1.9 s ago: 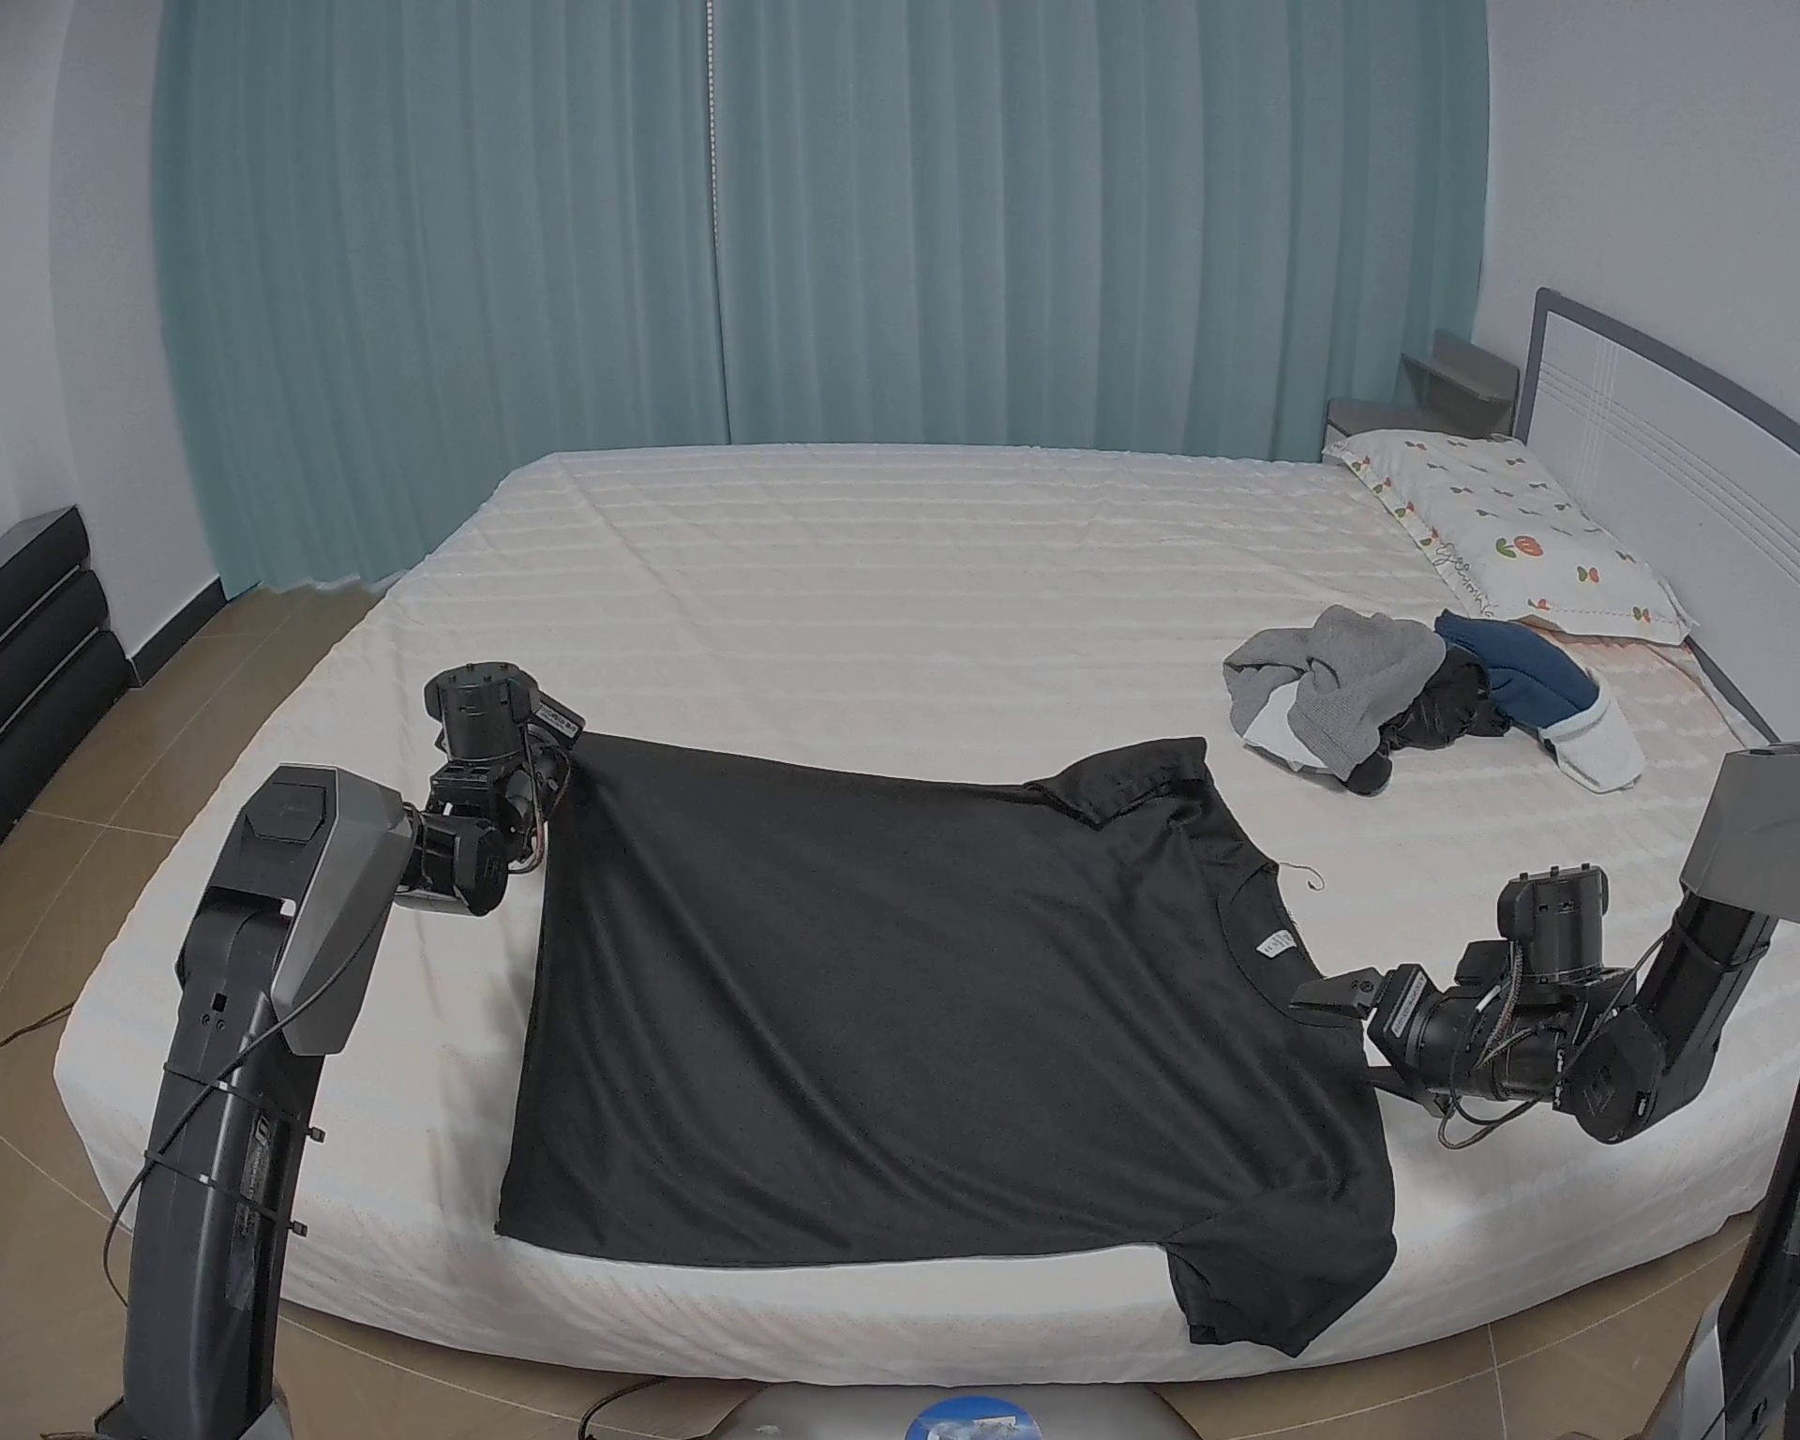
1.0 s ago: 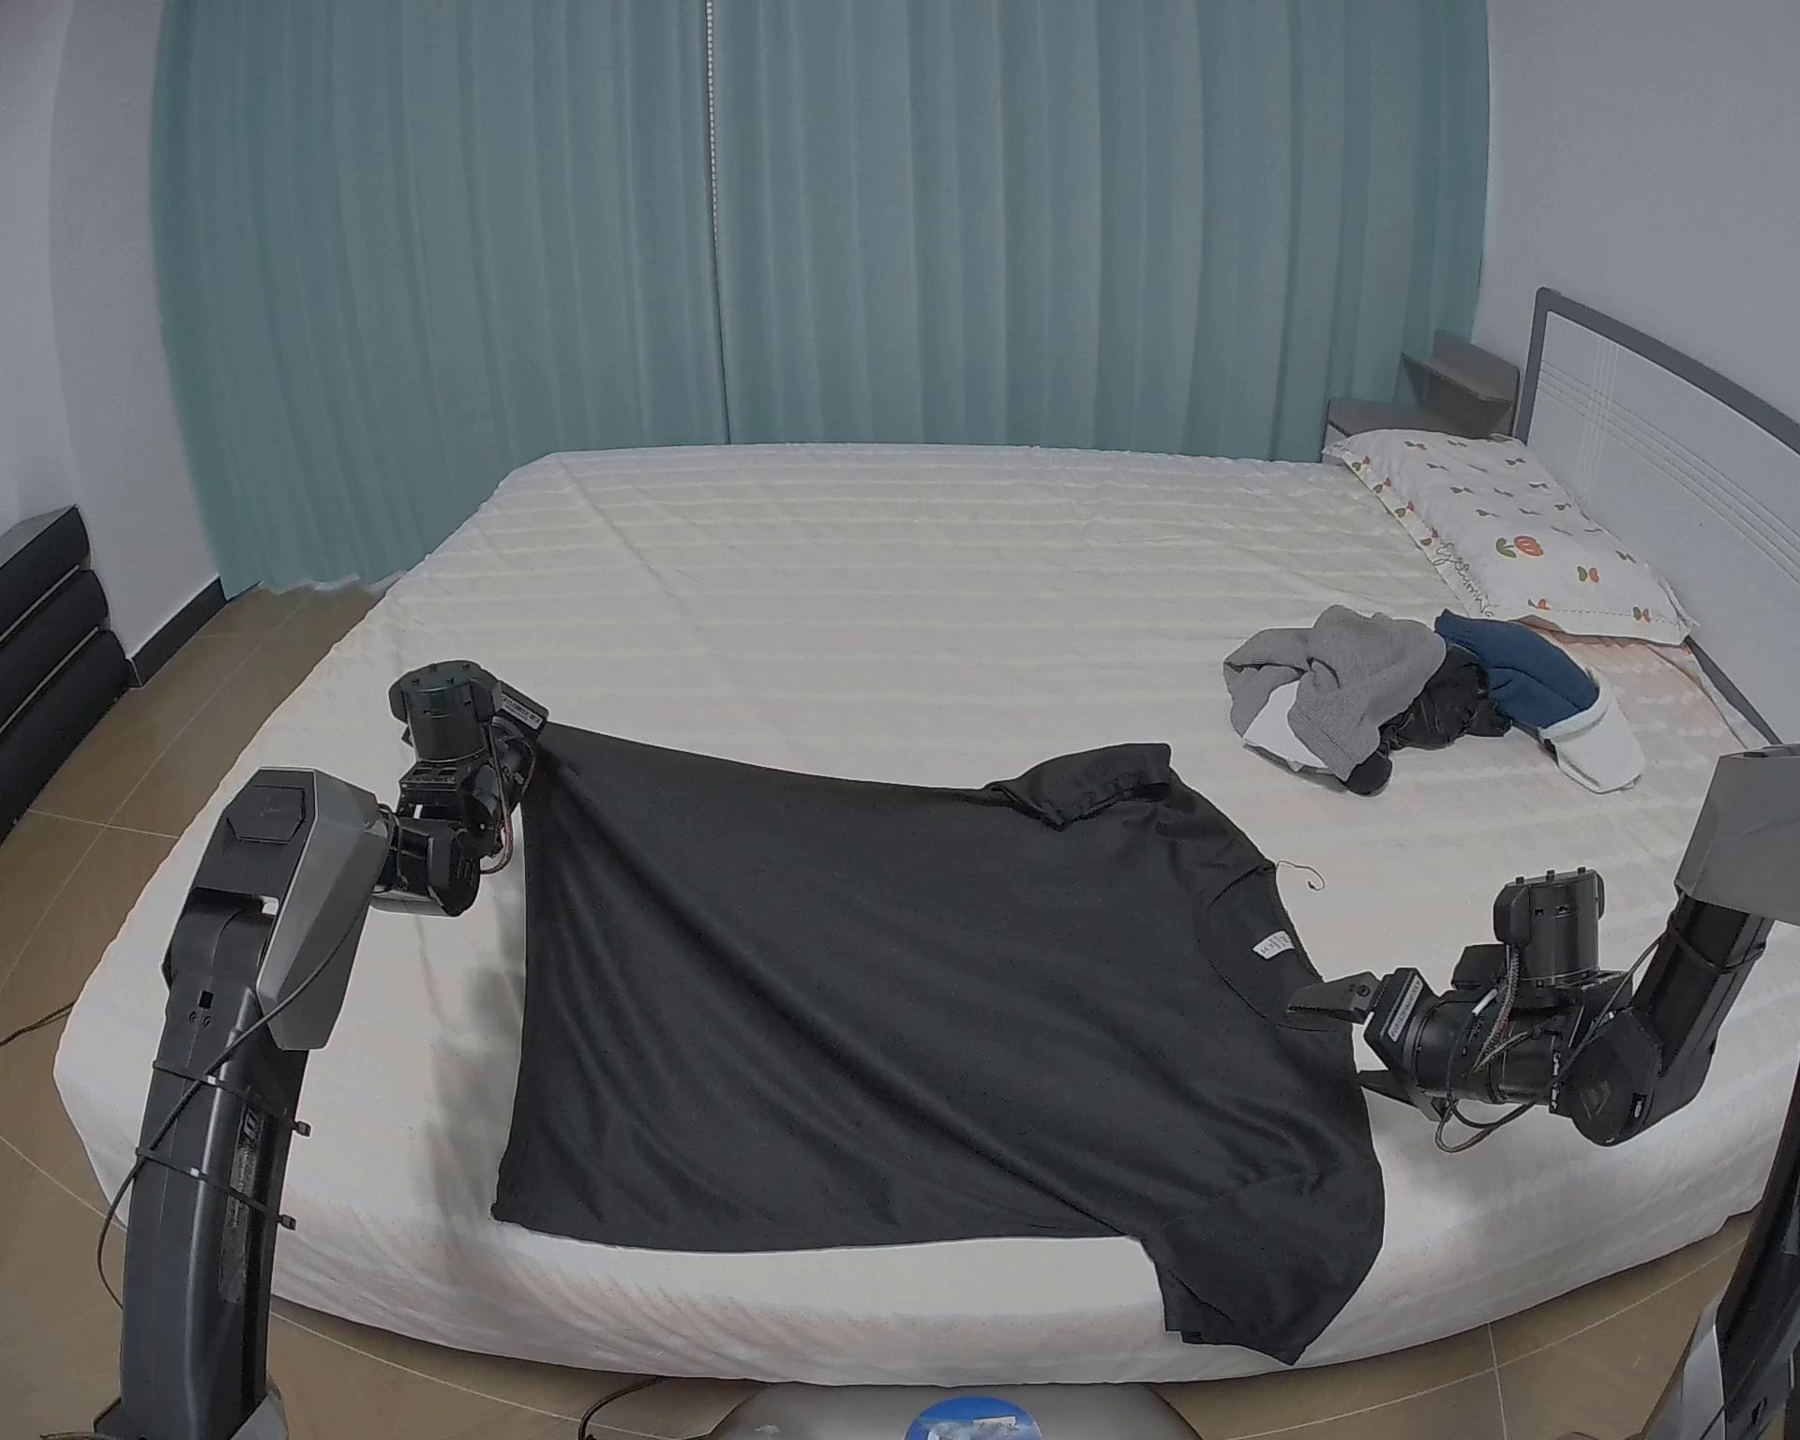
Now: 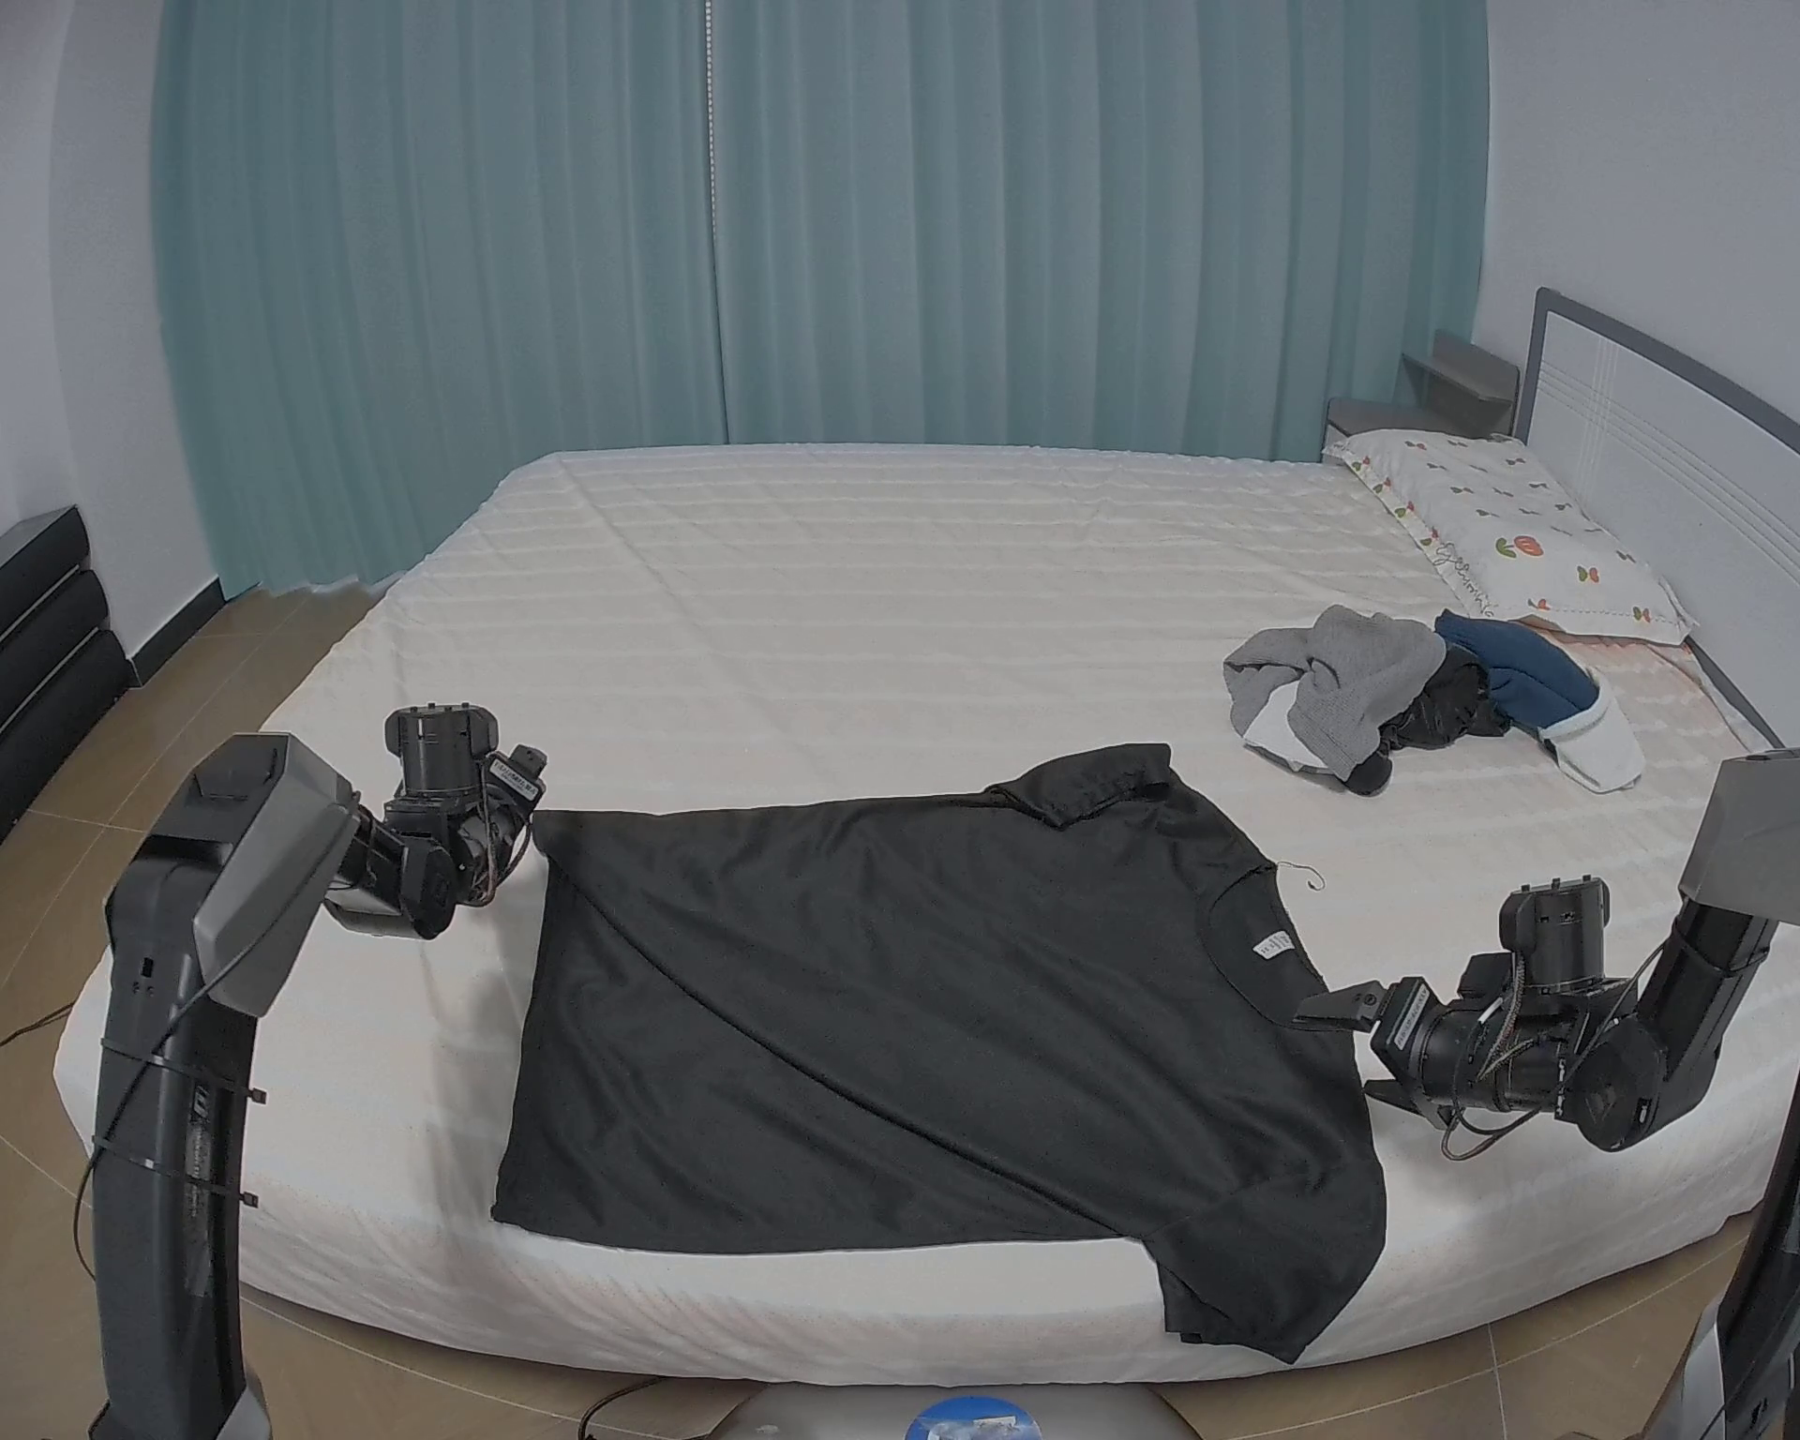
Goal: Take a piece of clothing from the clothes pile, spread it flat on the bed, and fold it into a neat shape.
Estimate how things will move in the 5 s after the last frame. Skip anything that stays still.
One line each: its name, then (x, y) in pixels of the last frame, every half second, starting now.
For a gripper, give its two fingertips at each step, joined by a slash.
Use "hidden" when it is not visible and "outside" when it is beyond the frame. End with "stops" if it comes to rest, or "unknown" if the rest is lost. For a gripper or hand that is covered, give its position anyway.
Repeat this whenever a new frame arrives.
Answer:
black T-shirt: (939, 1029) (939, 1024) (945, 973) (944, 971) (943, 969) (939, 969) stops
robot's left gripper: (484, 858)/(538, 770) (465, 999)/(528, 898) (481, 1144)/(554, 1046) (499, 1149)/(578, 1060) (541, 1118)/(546, 1113) (478, 1143)/(483, 1139) (455, 1167)/(460, 1163) (459, 1168)/(464, 1164) (456, 1188)/(461, 1184) (458, 1197)/(464, 1193) (452, 1155)/(457, 1151)
robot's right gripper: (1306, 999)/(1370, 1073) (1314, 997)/(1376, 1070) (1316, 997)/(1378, 1070) (1315, 996)/(1378, 1070) (1316, 997)/(1378, 1071) (1310, 1013)/(1374, 1084) (1300, 1027)/(1365, 1096) (1325, 1084)/(1330, 1089) (1382, 1068)/(1387, 1072) (1361, 1080)/(1366, 1084) (1342, 1004)/(1346, 1008)

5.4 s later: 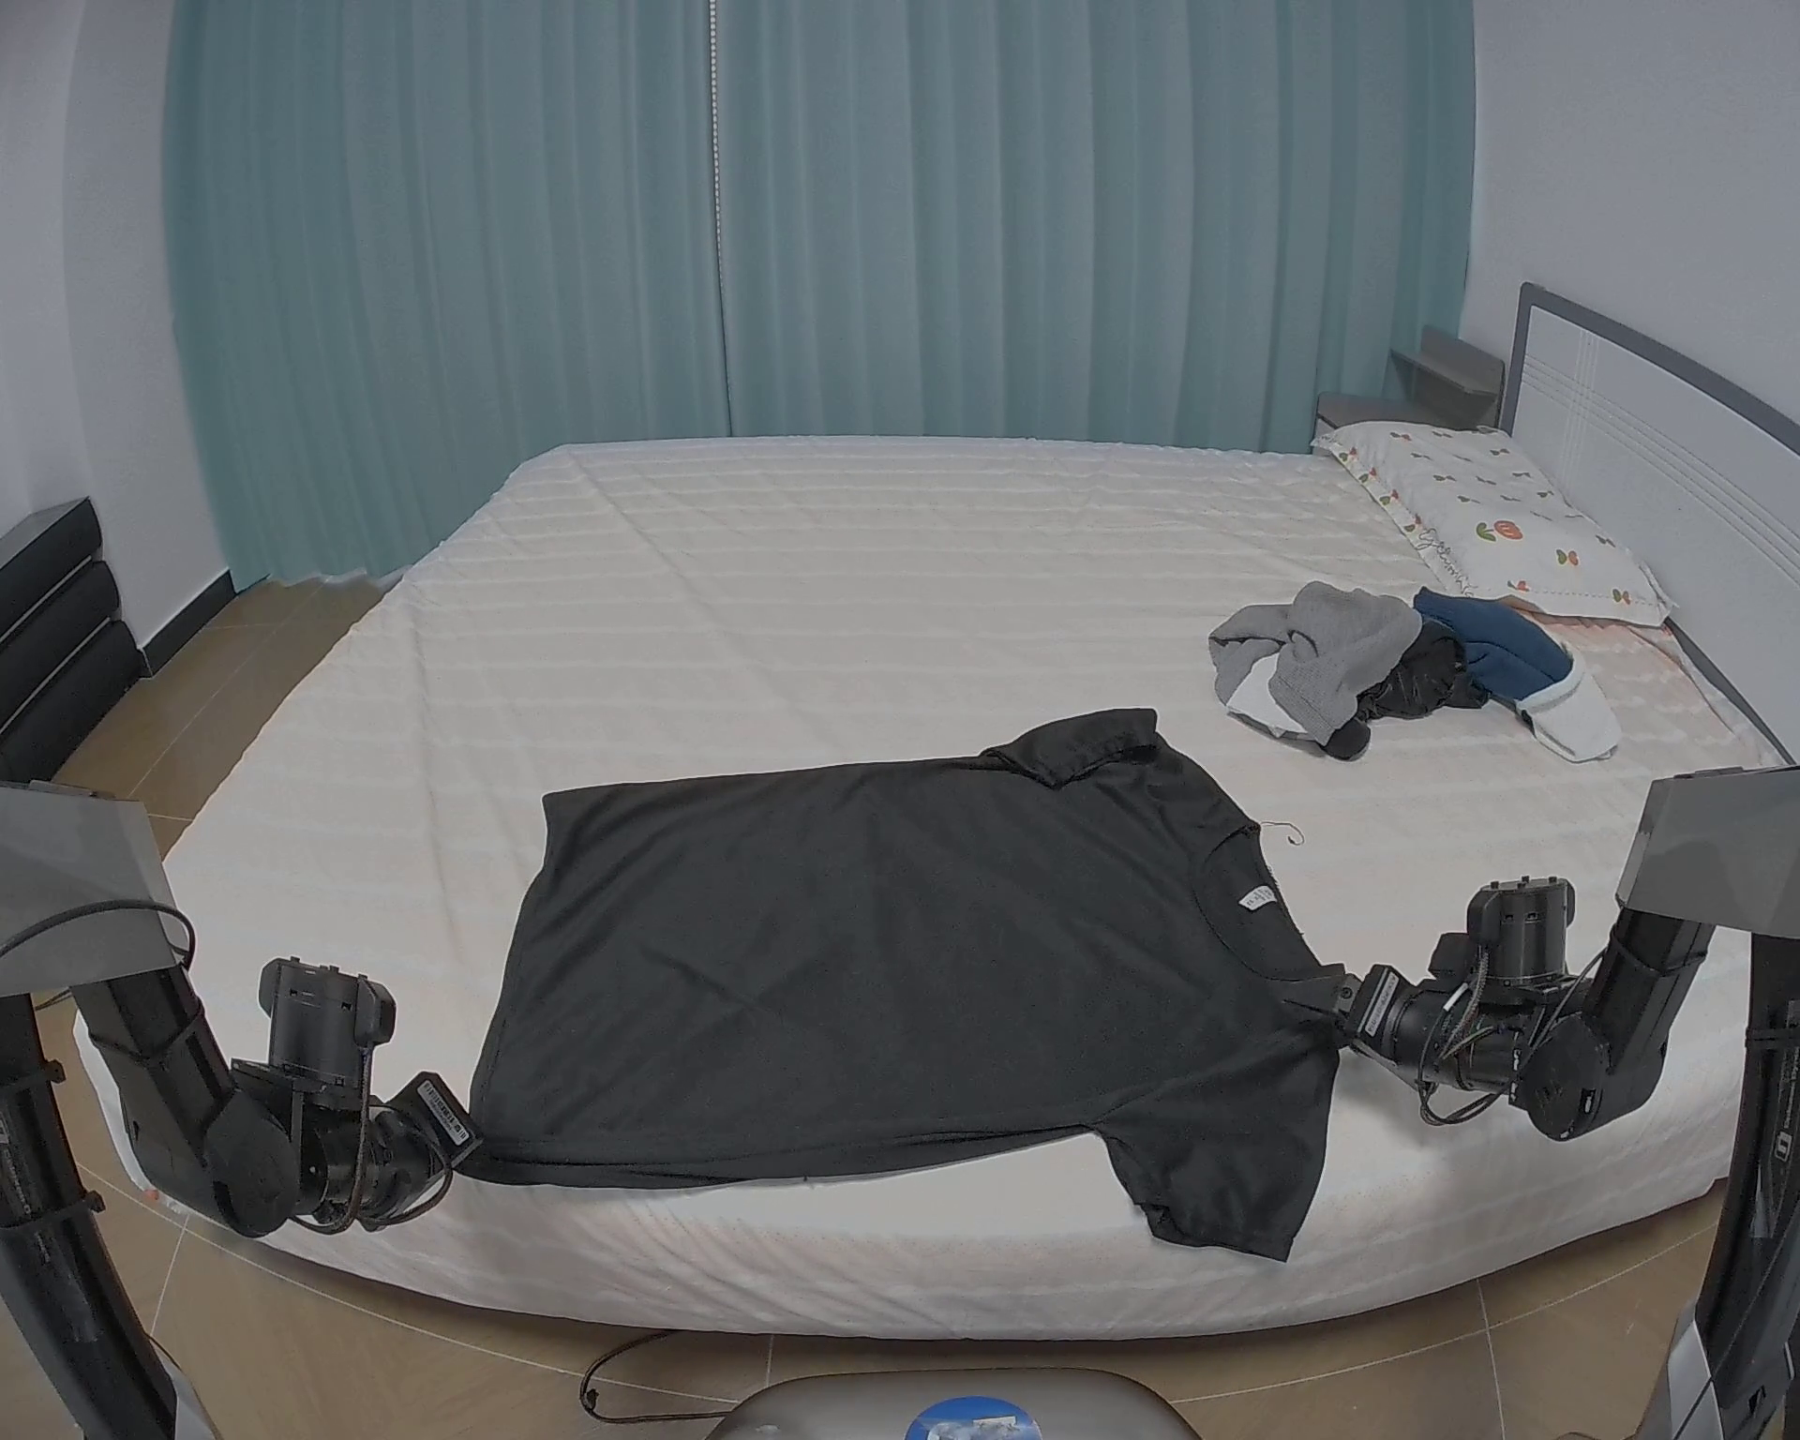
black T-shirt: (922, 970) (922, 970) (922, 970) (927, 974) (934, 979) (933, 988) (928, 1022) (921, 1034) (913, 1023) (906, 1012) (901, 1008)
robot's left gripper: (453, 1150)/(458, 1145) (453, 1151)/(458, 1146) (455, 1155)/(460, 1151) (455, 1155)/(460, 1151) (452, 1157)/(457, 1153) (440, 1167)/(445, 1163) (411, 1198)/(418, 1196) (391, 1245)/(398, 1244) (379, 1257)/(386, 1256) (373, 1109)/(379, 1106) (382, 1079)/(387, 1076)
robot's right gripper: (1296, 980)/(1364, 1033) (1301, 1064)/(1373, 1095) (1258, 1095)/(1334, 1117) (1299, 1116)/(1307, 1118) (1345, 1124)/(1349, 1126) (1366, 1170)/(1370, 1171) (1376, 1243)/(1380, 1244) (1390, 1269)/(1395, 1269) (1402, 1265)/(1407, 1264) (1400, 1110)/(1405, 1111) (1386, 1035)/(1391, 1037)

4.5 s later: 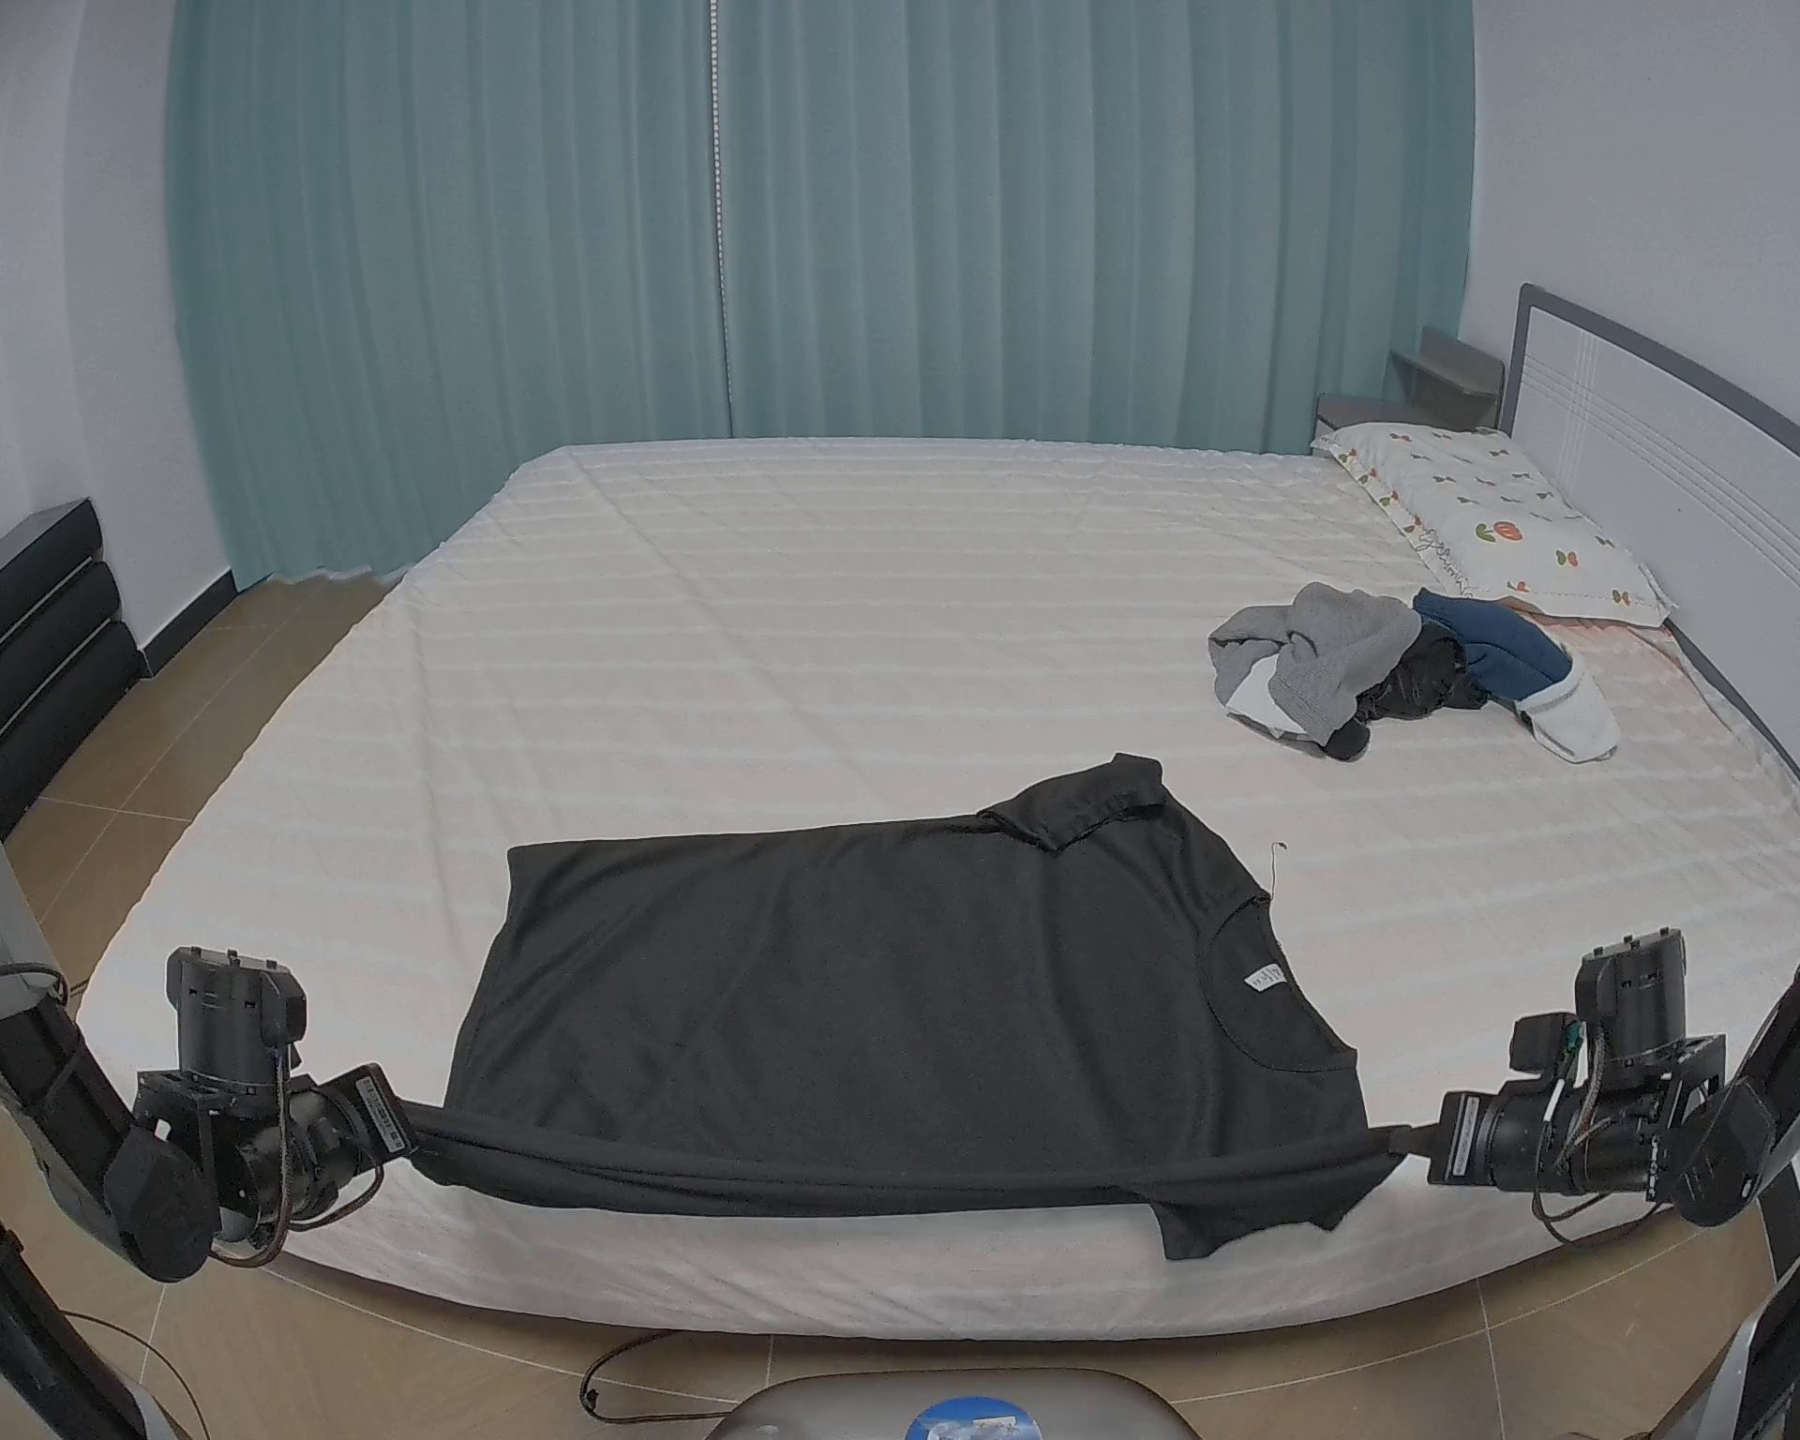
black T-shirt: (906, 1012) (901, 1008) (900, 1009) (900, 1007) (897, 1004) (898, 1001) (901, 1001) (903, 998) (904, 998) (908, 998) (866, 1007)
robot's left gripper: (373, 1109)/(379, 1106) (382, 1079)/(387, 1076) (412, 1068)/(418, 1064) (423, 1041)/(428, 1037) (390, 1033)/(396, 1029) (398, 1025)/(403, 1021) (434, 1018)/(439, 1014) (425, 1052)/(485, 1008) (391, 1052)/(478, 979) (386, 1048)/(463, 961) (385, 1044)/(461, 957)
robot's right gripper: (1400, 1110)/(1405, 1111) (1386, 1035)/(1391, 1037) (1359, 1009)/(1364, 1011) (1334, 989)/(1339, 990) (1366, 992)/(1371, 994) (1374, 987)/(1379, 989) (1328, 966)/(1333, 968) (1291, 968)/(1313, 979) (1280, 924)/(1350, 998) (1298, 920)/(1349, 1018) (1302, 932)/(1353, 1029)

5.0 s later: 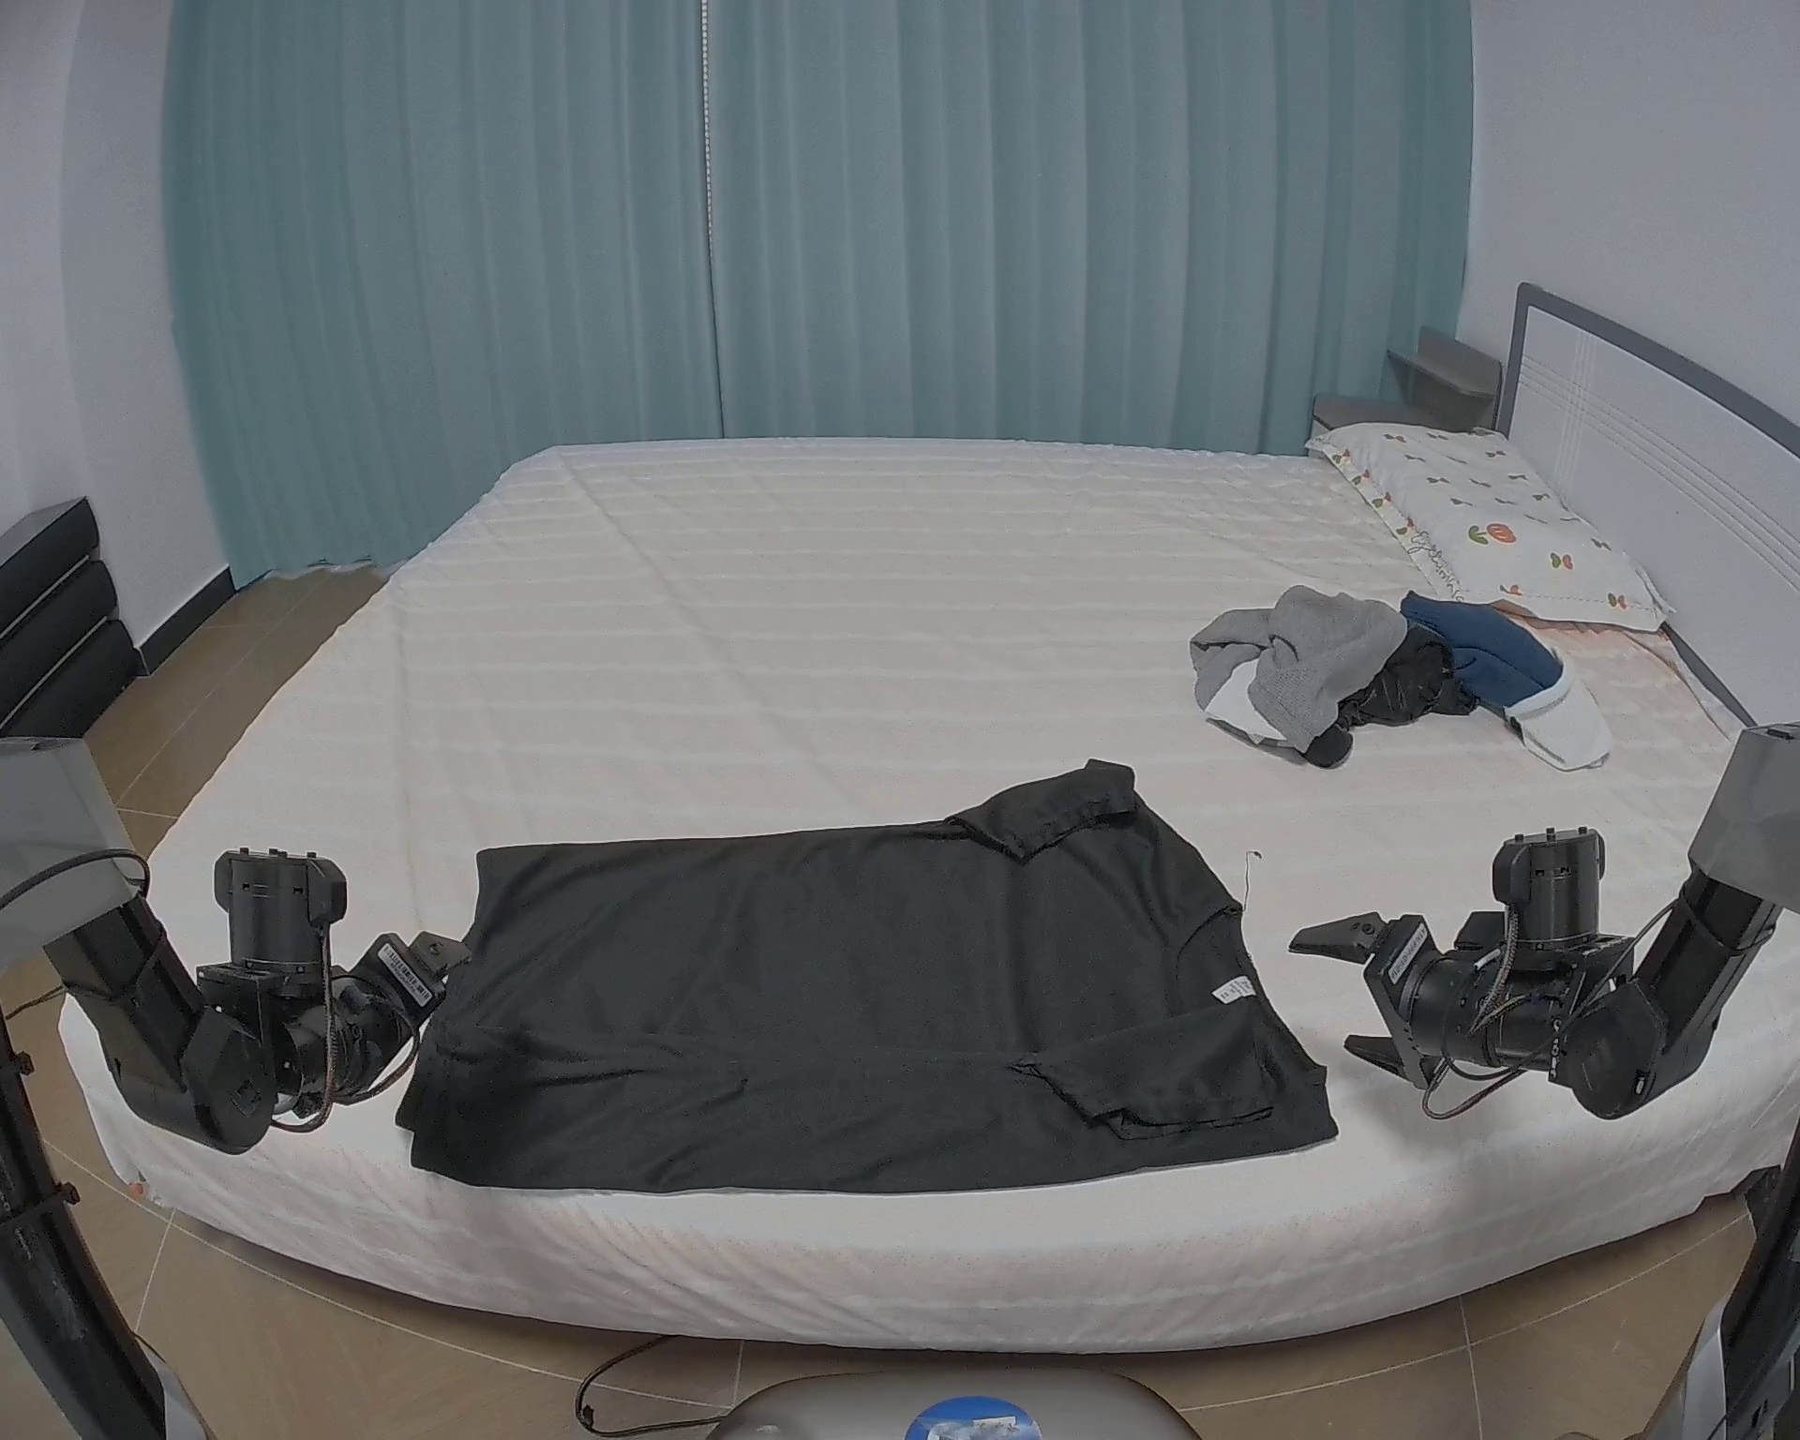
black T-shirt: (866, 1007) (866, 1041) (861, 1049) (929, 1054) (951, 1095) (953, 1117) stops
robot's left gripper: (385, 1044)/(461, 957) (382, 1034)/(457, 946) (382, 1032)/(456, 943) (384, 1032)/(456, 940) (406, 1043)/(481, 952) (411, 1044)/(482, 950) (415, 1051)/(485, 955) (417, 1055)/(486, 960) (417, 1056)/(487, 961) (417, 1054)/(486, 960) (429, 1009)/(499, 914)
robot's right gripper: (1302, 932)/(1353, 1029) (1301, 934)/(1352, 1031) (1299, 935)/(1350, 1032) (1299, 934)/(1350, 1031) (1296, 925)/(1348, 1022) (1199, 871)/(1263, 966) (1102, 873)/(1184, 946) (1075, 807)/(1158, 873) (1097, 679)/(1162, 747) (1121, 770)/(1197, 831) (1165, 785)/(1242, 843)

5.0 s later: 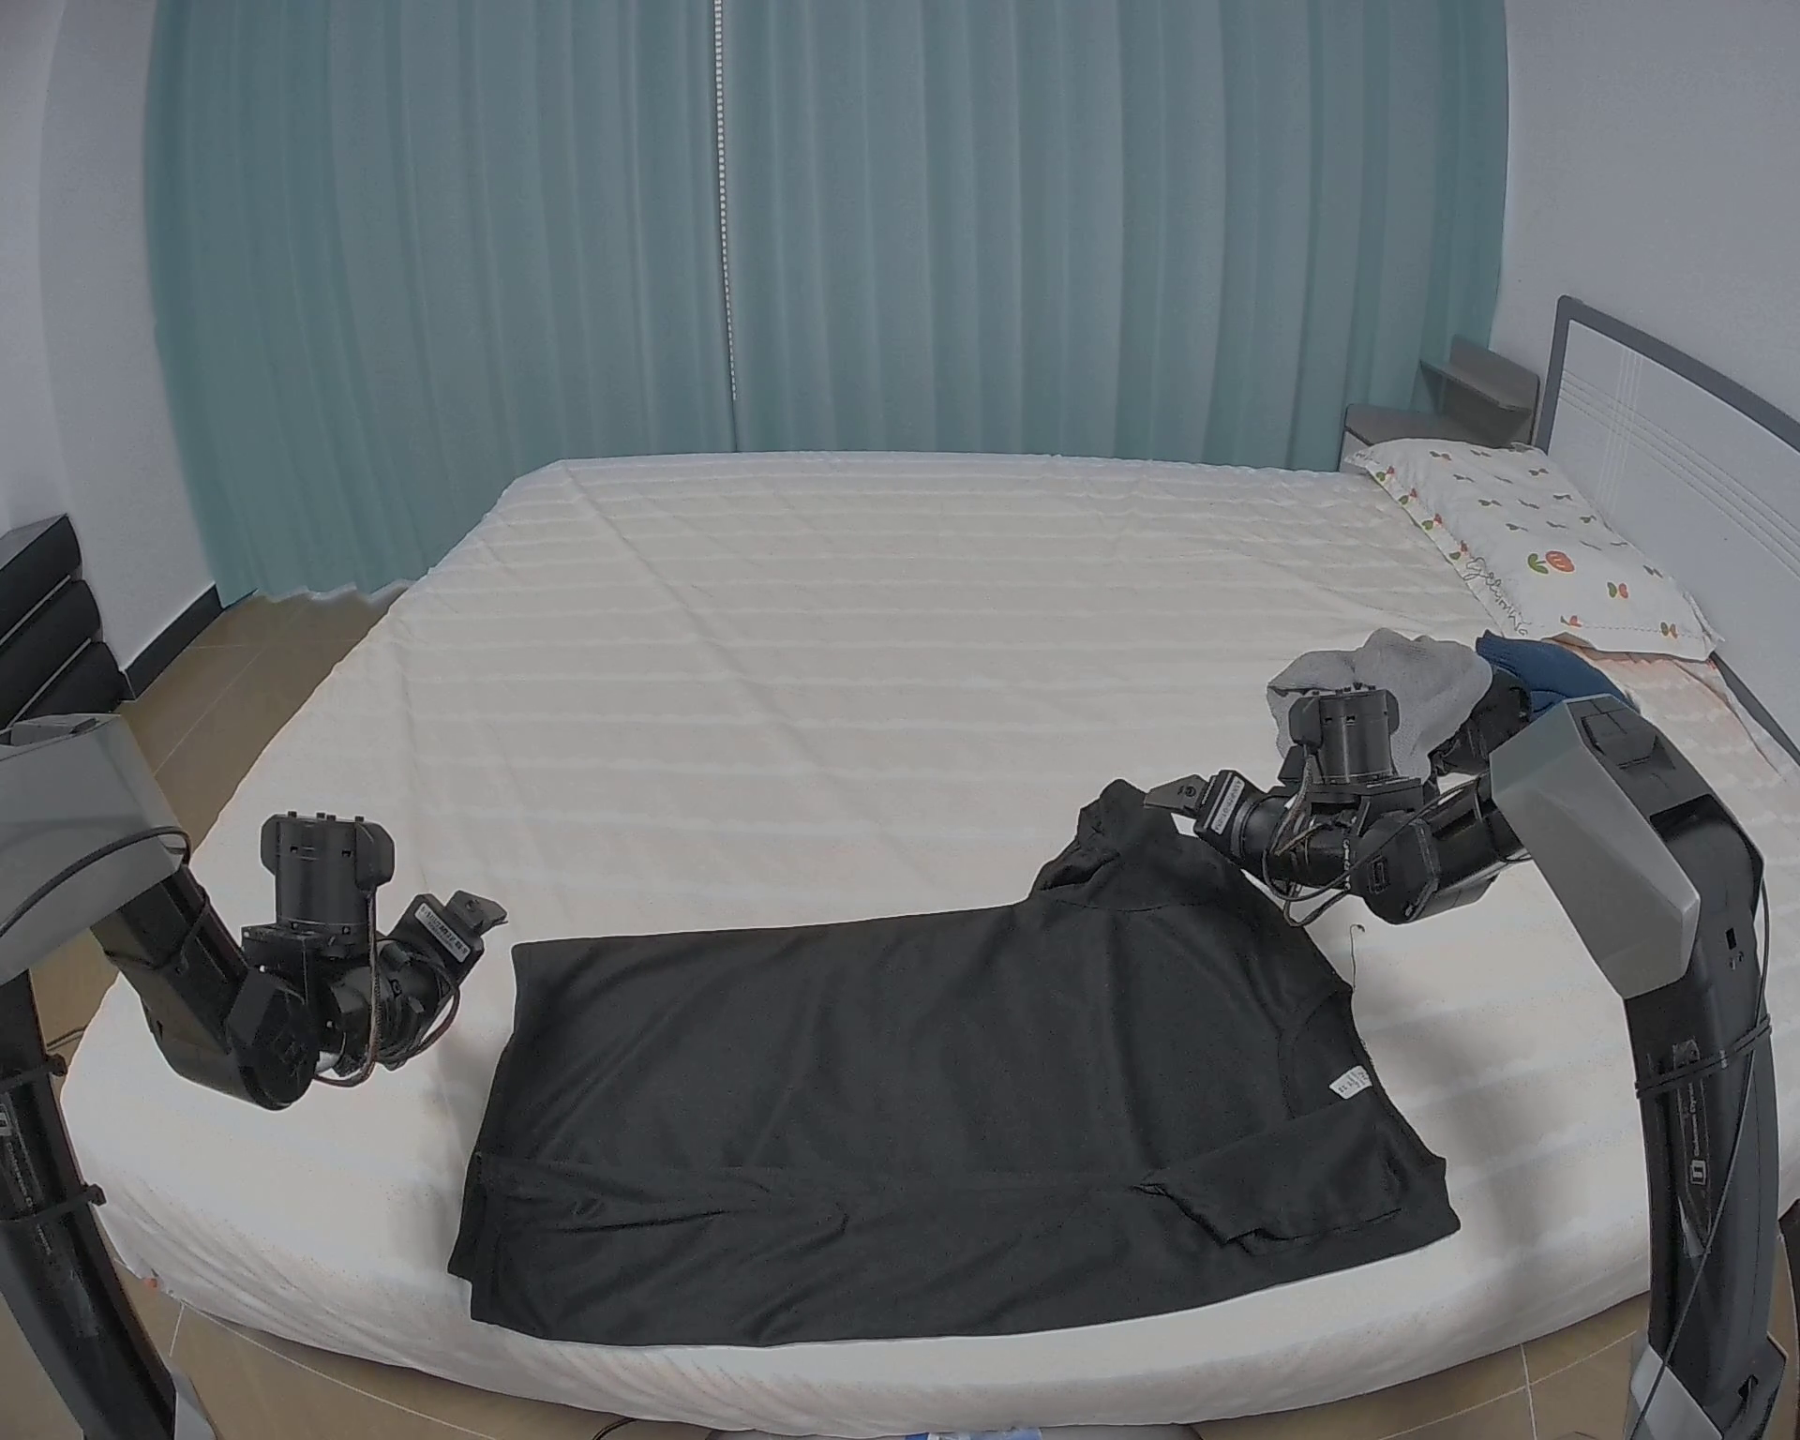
black T-shirt: (953, 1114) (953, 1114) (953, 1113) (952, 1110) (951, 1106) (951, 1105) (951, 1105) (949, 1096) (947, 1081) stops
robot's left gripper: (429, 1009)/(499, 914) (470, 949)/(543, 860) (498, 969)/(577, 896) (529, 947)/(541, 936) (515, 916)/(519, 911) (513, 921)/(517, 916) (512, 919)/(517, 914) (497, 909)/(501, 904) (483, 897)/(487, 892) (475, 893)/(480, 888) (472, 913)/(477, 909)
robot's right gripper: (1165, 785)/(1242, 843) (1203, 796)/(1279, 854) (1221, 796)/(1294, 855) (1218, 806)/(1291, 863) (1210, 791)/(1285, 845) (1193, 817)/(1270, 863) (1222, 846)/(1229, 850) (1265, 831)/(1269, 834) (1293, 800)/(1296, 803) (1306, 775)/(1310, 779) (1306, 795)/(1310, 799)

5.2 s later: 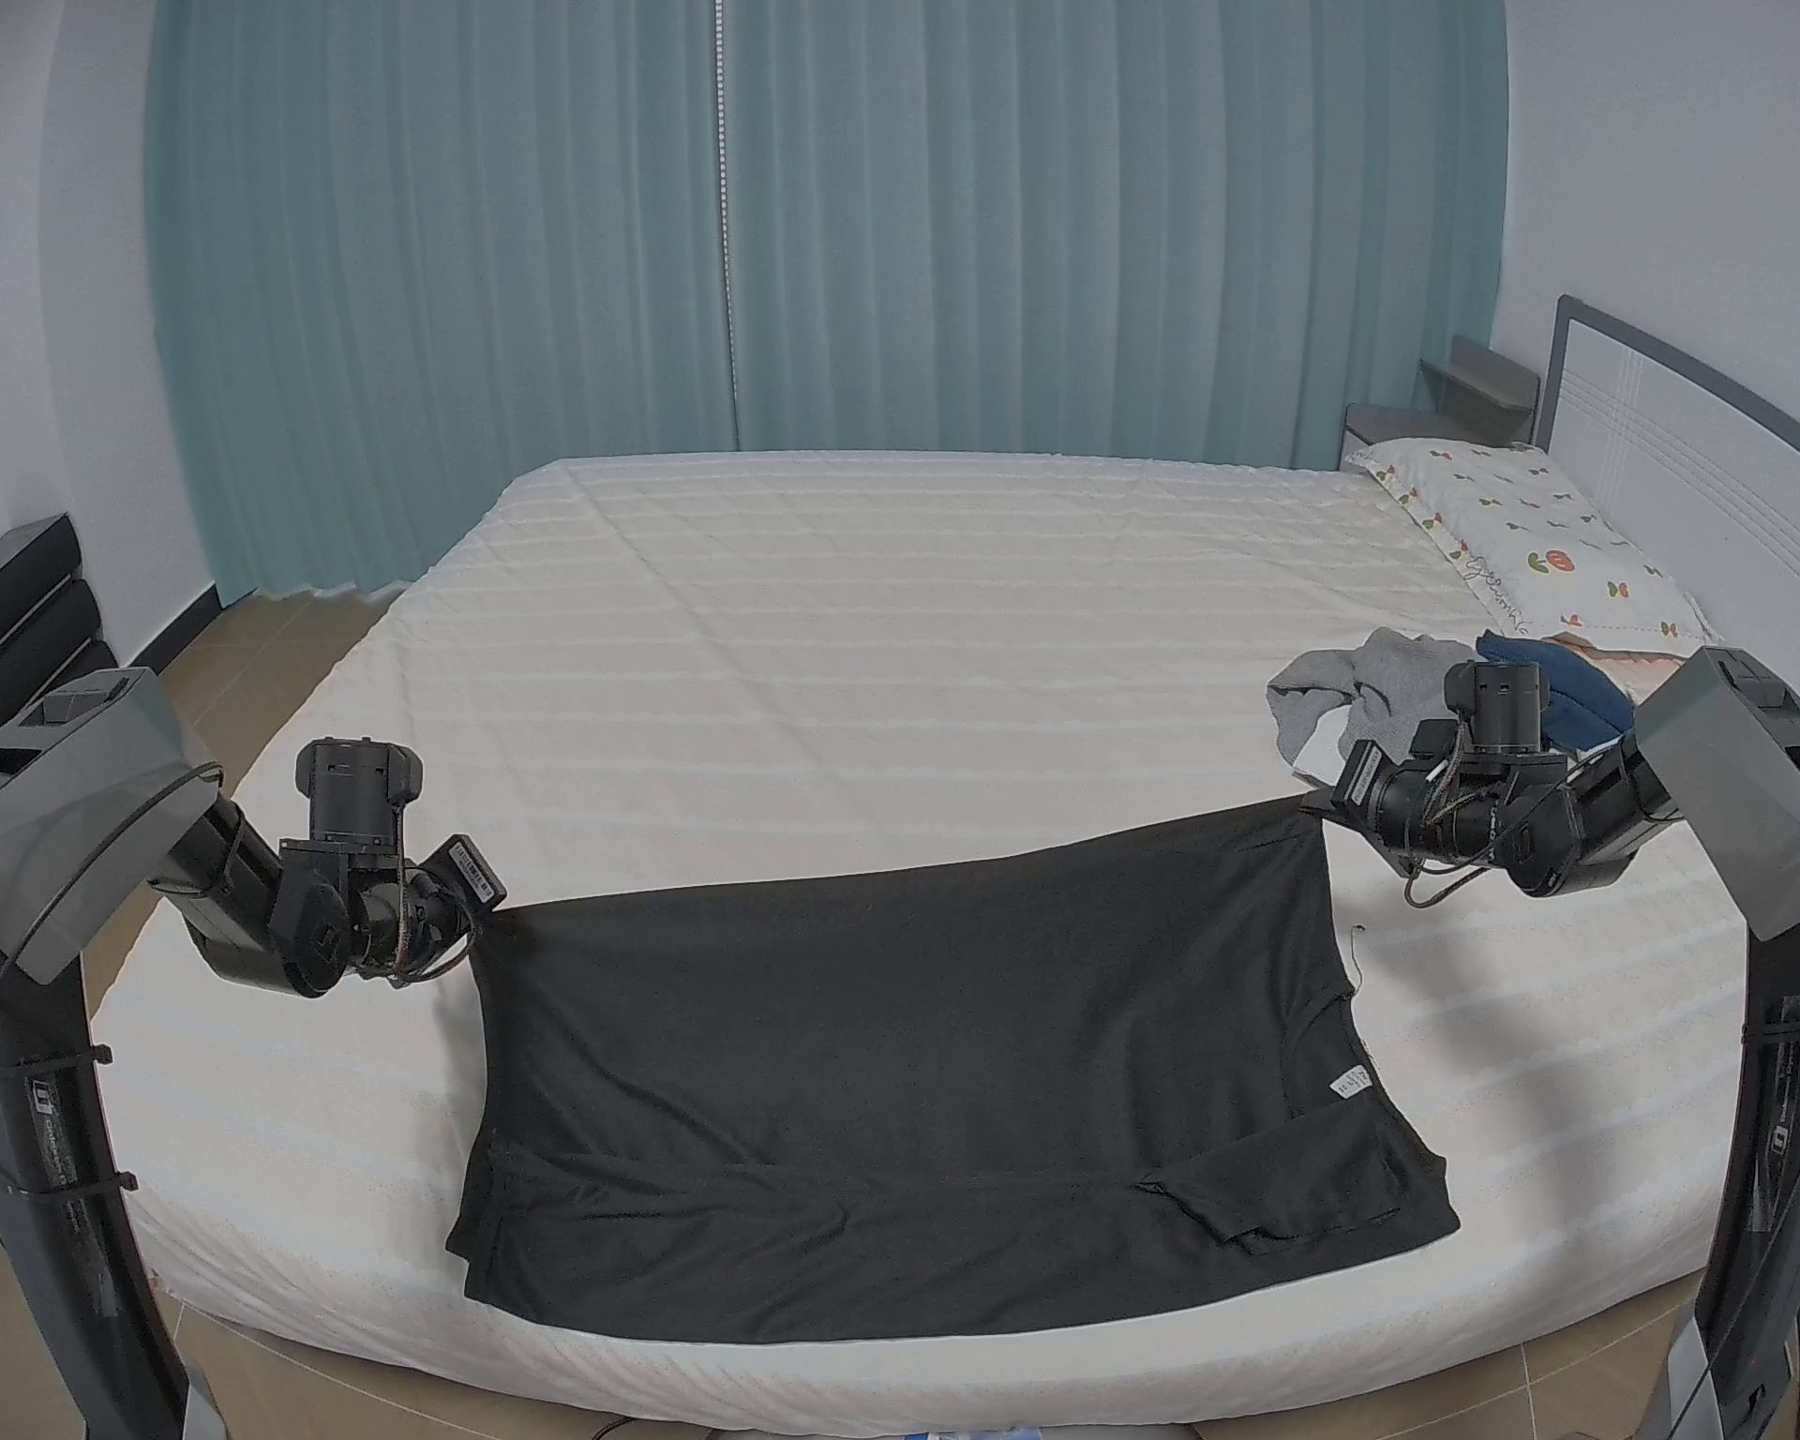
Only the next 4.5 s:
black T-shirt: (948, 1080) (953, 1086) (952, 1123) (951, 1154) (952, 1161) stops
robot's left gripper: (477, 903)/(482, 899) (487, 906)/(492, 902) (466, 943)/(471, 939) (470, 1073)/(476, 1070) (488, 1141)/(494, 1138) (473, 1131)/(480, 1128) (460, 1149)/(493, 1137) (412, 1139)/(520, 1091) (454, 1080)/(545, 1006) (502, 1076)/(533, 1051)
robot's right gripper: (1319, 788)/(1322, 791) (1322, 798)/(1325, 802) (1338, 856)/(1341, 859) (1360, 997)/(1363, 999) (1364, 1047)/(1369, 1049) (1383, 1027)/(1387, 1030) (1371, 1060)/(1393, 1069) (1349, 953)/(1412, 1021) (1344, 934)/(1392, 1020) (1337, 947)/(1386, 1031)

